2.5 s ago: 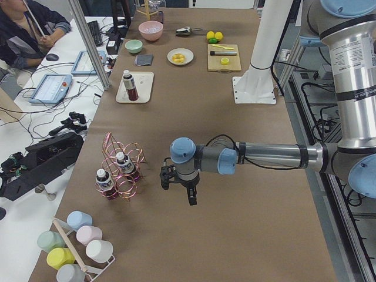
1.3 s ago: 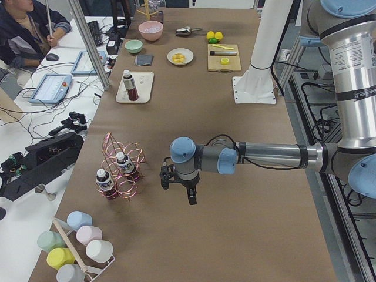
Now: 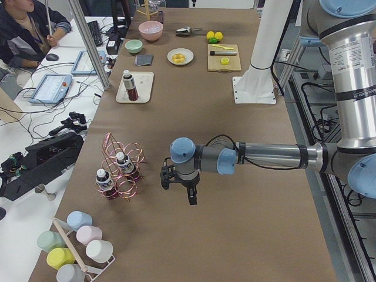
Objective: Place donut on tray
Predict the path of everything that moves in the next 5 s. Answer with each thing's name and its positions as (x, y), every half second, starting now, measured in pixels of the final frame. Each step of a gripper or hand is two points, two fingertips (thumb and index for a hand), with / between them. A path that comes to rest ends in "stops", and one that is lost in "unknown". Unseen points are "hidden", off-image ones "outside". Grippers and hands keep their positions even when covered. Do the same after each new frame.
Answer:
white plate with yellow donut: (180, 56) (180, 56) (180, 56) (180, 56) (180, 56) (180, 56) (180, 56) (180, 56) (180, 57) (177, 58) (167, 58)
hand on the left: (41, 61)/(43, 63) (41, 59)/(43, 62) (41, 59)/(43, 62) (41, 59)/(43, 62) (41, 60)/(43, 62) (40, 60)/(43, 63) (38, 56)/(39, 58) (24, 26)/(20, 22) (22, 21)/(18, 16) (26, 25)/(22, 20) (34, 43)/(34, 42)
hand on the right: (49, 36)/(47, 38) (54, 32)/(56, 35) (64, 28)/(68, 30) (74, 25)/(79, 26) (61, 31)/(62, 33) (53, 35)/(50, 38) stops
robot's right gripper: (198, 14)/(197, 9) (194, 13)/(194, 8) (186, 20)/(186, 16) (183, 38)/(185, 33) (185, 47)/(188, 43) (186, 53)/(188, 50) (187, 56)/(189, 53) (187, 57)/(190, 54) (188, 57)/(189, 56) (188, 56)/(188, 56) (184, 54)/(184, 54)

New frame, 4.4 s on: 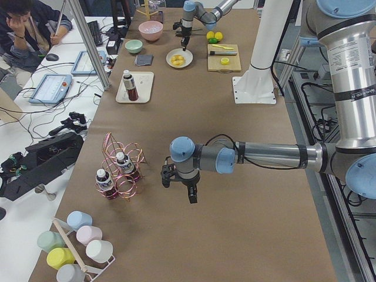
white plate with yellow donut: (179, 58) (169, 58) (159, 58) (149, 63) (140, 70) (137, 75) (135, 79) stops
hand on the left: (23, 21)/(19, 15) (32, 39)/(31, 37) (41, 56)/(43, 58) (42, 57)/(44, 60) (42, 56)/(44, 58) (42, 56)/(44, 59) (42, 57)/(44, 59) (42, 58)/(45, 60) (42, 58)/(44, 60) (42, 59)/(44, 61) outside
robot's right gripper: (188, 56)/(188, 56) (186, 55)/(186, 55) (174, 55)/(174, 54) (160, 62)/(160, 62) (154, 68)/(154, 68) (151, 74)/(151, 74) (149, 77)/(150, 77) (148, 78)/(151, 78) (144, 73)/(154, 71) (153, 59)/(162, 56) (165, 41)/(171, 38)

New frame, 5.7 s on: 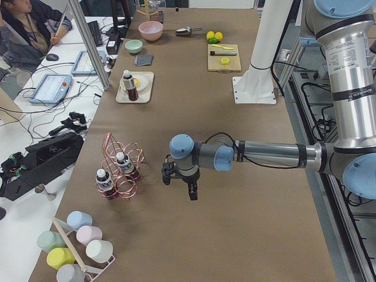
hand on the left: outside outside outside (38, 50)/(41, 54) (39, 56)/(42, 59) (40, 62)/(42, 64) stops
robot's right gripper: (182, 18)/(185, 14) (189, 12)/(190, 7) (192, 12)/(192, 7) stops

